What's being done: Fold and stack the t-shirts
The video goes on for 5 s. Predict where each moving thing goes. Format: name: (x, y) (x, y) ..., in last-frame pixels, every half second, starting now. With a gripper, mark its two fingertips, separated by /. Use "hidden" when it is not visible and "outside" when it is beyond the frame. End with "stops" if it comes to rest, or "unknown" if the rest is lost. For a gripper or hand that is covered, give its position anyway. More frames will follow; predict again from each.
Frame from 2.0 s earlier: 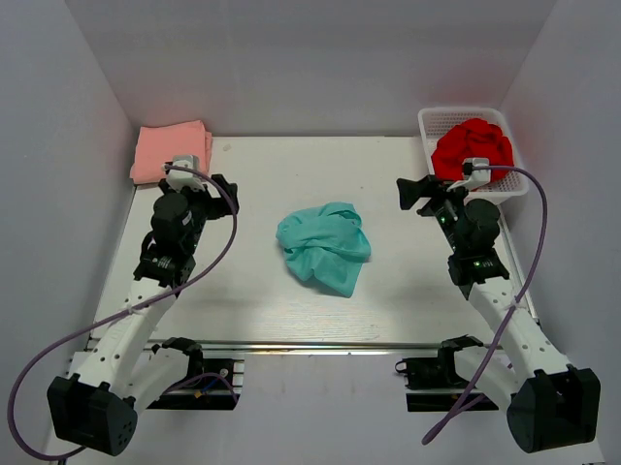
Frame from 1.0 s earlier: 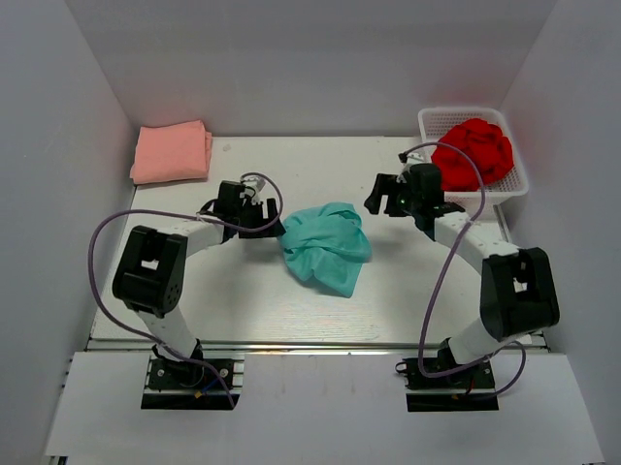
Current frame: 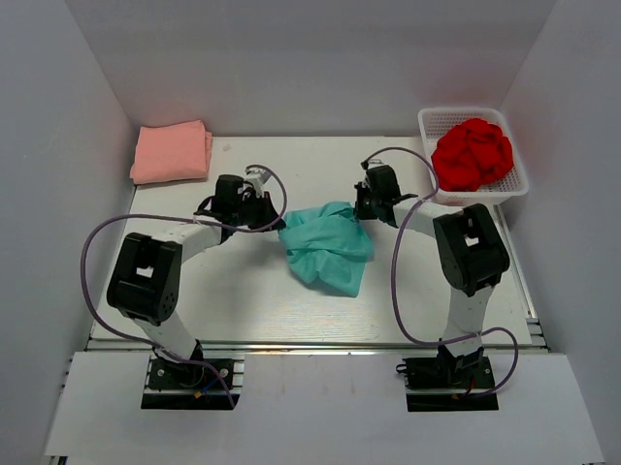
teal t-shirt: (327, 245) (308, 198) (296, 163) (278, 208) (227, 232) (254, 232) (254, 232) (254, 232) (253, 227) (257, 207) (285, 174)
robot's left gripper: (285, 223)/(285, 223) (265, 163)/(265, 163) (237, 125)/(237, 125) (204, 136)/(204, 136) (295, 157)/(296, 157) (279, 177)/(302, 182) (209, 237)/(240, 226) (206, 264)/(232, 252) (219, 255)/(219, 255) (213, 199)/(213, 199) (185, 133)/(185, 133)
robot's right gripper: (355, 211)/(355, 211) (381, 151)/(381, 151) (412, 110)/(412, 110) (476, 115)/(476, 115) (397, 144)/(397, 144) (381, 158)/(391, 158) (317, 203)/(340, 194) (306, 224)/(328, 216) (317, 220)/(317, 220) (323, 175)/(323, 175) (373, 111)/(373, 111)

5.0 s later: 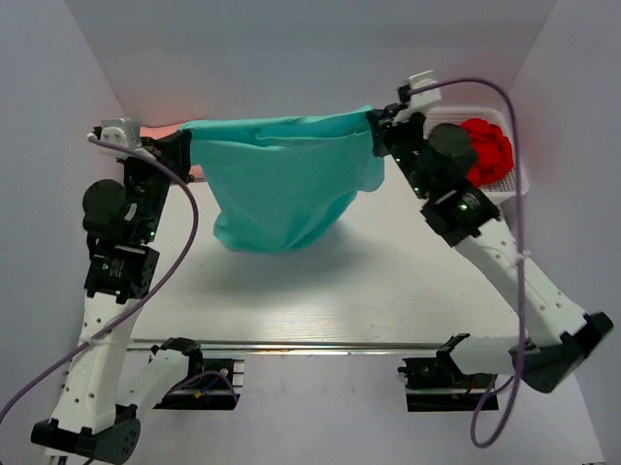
teal t-shirt: (284, 174) (311, 176) (312, 220) (294, 271) (292, 271) (292, 269) (285, 258) (301, 239) (308, 235) stops
robot's left gripper: (185, 133)/(185, 133) (165, 132)/(165, 132) (171, 111)/(171, 111) (238, 164)/(257, 162) (236, 179)/(266, 176) (242, 256)/(270, 252) (245, 226)/(272, 220) (294, 163)/(315, 163) (282, 180)/(308, 183) (214, 276)/(240, 265) (218, 297)/(232, 289)
robot's right gripper: (373, 111)/(373, 111) (456, 111)/(456, 111) (433, 97)/(433, 97) (342, 173)/(363, 168) (337, 178)/(365, 171) (318, 202)/(342, 194) (330, 212)/(354, 212) (356, 254)/(380, 261) (358, 229)/(384, 233) (353, 242)/(378, 244) (351, 240)/(374, 241)

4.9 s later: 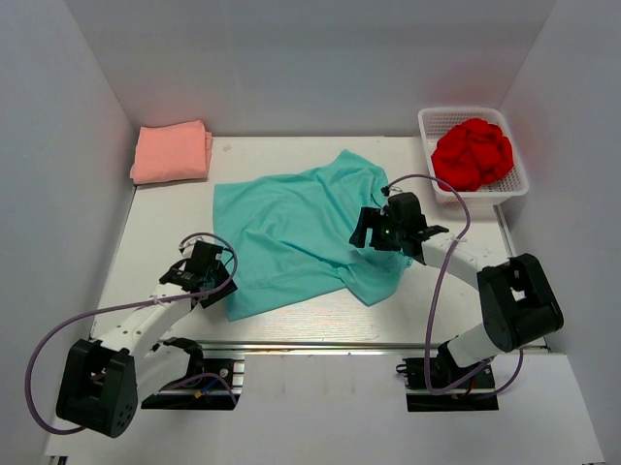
teal t-shirt: (308, 235) (308, 235) (308, 234) (309, 233) (310, 232) (310, 232) (310, 232) (311, 231) (314, 217) (315, 192) (328, 225)
robot's left gripper: (216, 297)/(233, 288) (226, 290)/(228, 289) (226, 275)/(227, 275) (230, 256)/(231, 256) (230, 248)/(231, 248) (230, 248)/(231, 248) (230, 248)/(231, 248) (230, 251)/(231, 250) (219, 226)/(220, 226) (175, 181)/(176, 180) (190, 164)/(191, 163)
robot's right gripper: (351, 240)/(374, 242) (350, 240)/(373, 242) (350, 241)/(372, 242) (355, 242)/(378, 244) (389, 247)/(417, 252) (403, 251)/(425, 256) (396, 253)/(416, 257) (408, 253)/(410, 254) (417, 208)/(417, 208) (464, 130)/(464, 130) (458, 131)/(458, 131)

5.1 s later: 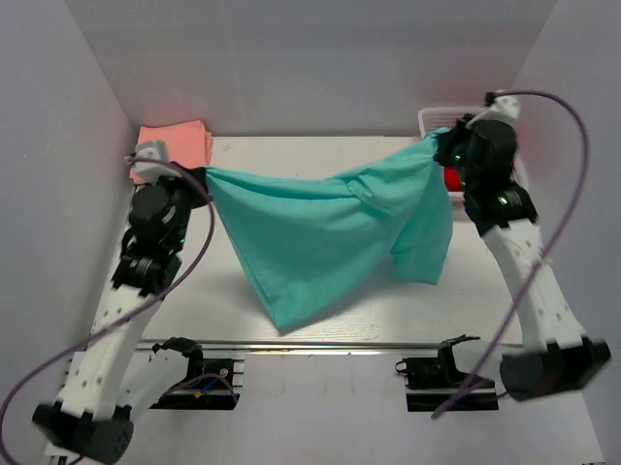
teal t-shirt: (330, 229) (339, 265) (339, 265) (339, 265) (338, 263) (331, 237) (335, 176) (332, 169) (354, 231) (347, 270) (325, 271)
robot's left gripper: (201, 170)/(202, 169) (232, 225)/(233, 225) (238, 226)/(239, 225) (238, 229)/(239, 228) (237, 226)/(238, 226) (209, 176)/(211, 176) (161, 155)/(162, 155) (128, 136)/(130, 135) (103, 178)/(105, 178) (177, 153)/(179, 153) (226, 191)/(227, 191)
robot's right gripper: (442, 138)/(442, 138) (381, 201)/(400, 205) (371, 237)/(386, 239) (367, 238)/(379, 240) (370, 226)/(370, 226) (415, 132)/(415, 132) (484, 83)/(484, 83) (558, 71)/(558, 71) outside (496, 115)/(496, 115) (407, 166)/(407, 166)

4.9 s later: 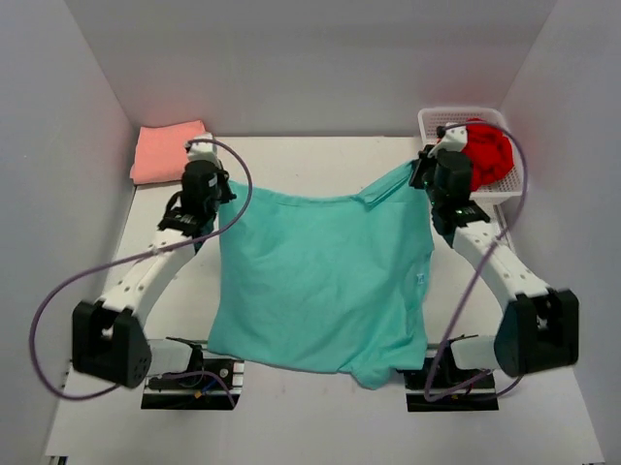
teal t-shirt: (325, 277) (325, 258) (324, 257) (325, 262) (325, 269) (325, 271) (325, 272) (325, 271) (321, 243) (319, 229) (319, 229)
robot's left gripper: (223, 180)/(224, 180) (229, 182)/(230, 182) (227, 178)/(228, 178) (222, 200)/(223, 199) (226, 227)/(227, 226) (217, 255)/(231, 249) (209, 221)/(237, 209) (233, 226)/(258, 216) (233, 200)/(257, 189) (227, 189)/(252, 180) (206, 252)/(233, 238)
robot's right gripper: (416, 161)/(416, 161) (394, 159)/(394, 159) (397, 166)/(397, 166) (407, 192)/(407, 192) (407, 230)/(407, 230) (408, 269)/(412, 272) (394, 215)/(415, 223) (378, 214)/(396, 222) (380, 184)/(396, 192) (375, 170)/(397, 175) (372, 201)/(395, 205)

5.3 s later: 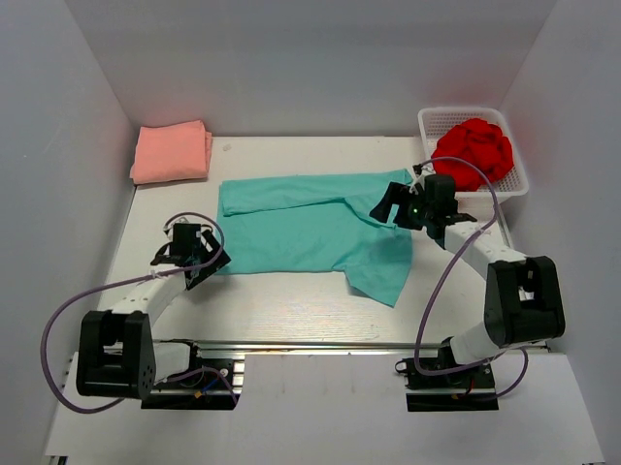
teal t-shirt: (319, 229) (319, 229) (320, 229) (320, 230) (320, 230) (320, 233) (319, 224) (318, 213) (315, 207) stops
robot's left gripper: (202, 277)/(226, 260) (213, 270)/(217, 267) (218, 269)/(218, 269) (218, 272)/(218, 272) (216, 273)/(216, 273) (223, 264)/(223, 264) (221, 228)/(221, 228) (220, 209)/(220, 209) (204, 210)/(229, 195) (213, 201)/(239, 189) (237, 212)/(260, 202)
robot's right gripper: (372, 212)/(394, 217) (375, 218)/(398, 224) (387, 258)/(414, 268) (381, 297)/(402, 304) (402, 300)/(402, 300) (389, 284)/(389, 284) (384, 223)/(384, 223) (386, 189)/(386, 189) (372, 175)/(386, 180) (363, 197)/(383, 203) (335, 193)/(350, 198)

